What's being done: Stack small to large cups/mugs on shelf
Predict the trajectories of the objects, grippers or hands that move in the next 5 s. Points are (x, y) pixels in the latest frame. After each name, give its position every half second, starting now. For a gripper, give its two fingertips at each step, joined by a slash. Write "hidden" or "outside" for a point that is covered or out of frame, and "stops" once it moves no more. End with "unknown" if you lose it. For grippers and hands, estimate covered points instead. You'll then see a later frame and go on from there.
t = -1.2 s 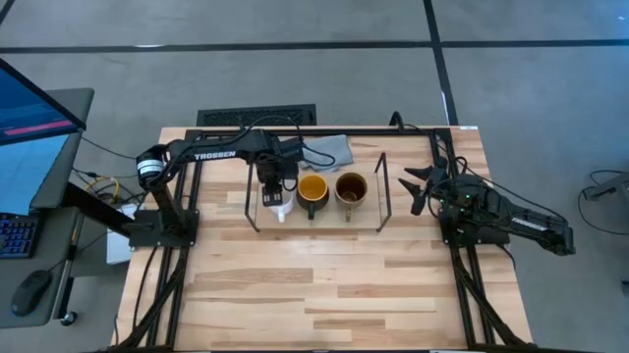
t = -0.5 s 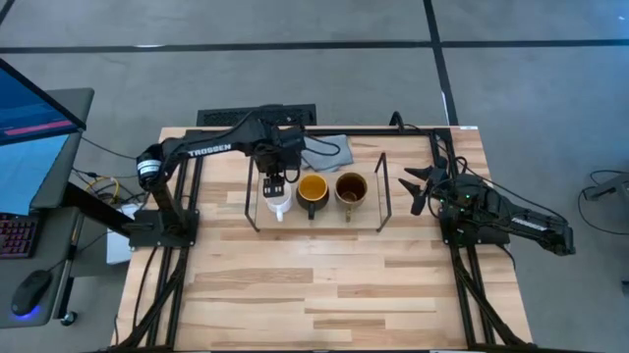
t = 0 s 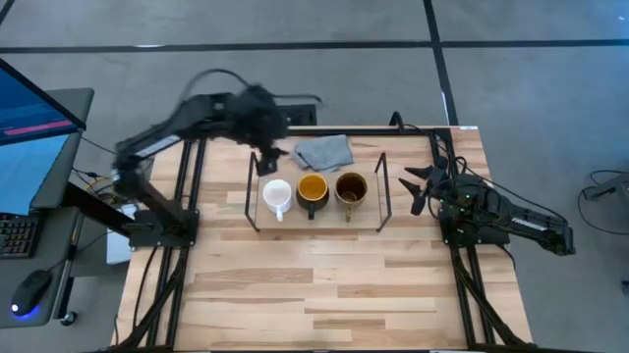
robot's left gripper: (288, 140)/(288, 155) (263, 148)/(259, 167) (243, 159)/(243, 176) (236, 176)/(237, 191) (238, 177)/(240, 191) (240, 174)/(244, 186) (242, 177)/(245, 190) stops
robot's right gripper: (398, 179)/(405, 168) (408, 170)/(415, 159) (409, 169)/(416, 156) (407, 175)/(412, 162) (400, 178)/(405, 165) (396, 180)/(400, 168) (394, 182)/(398, 171) stops

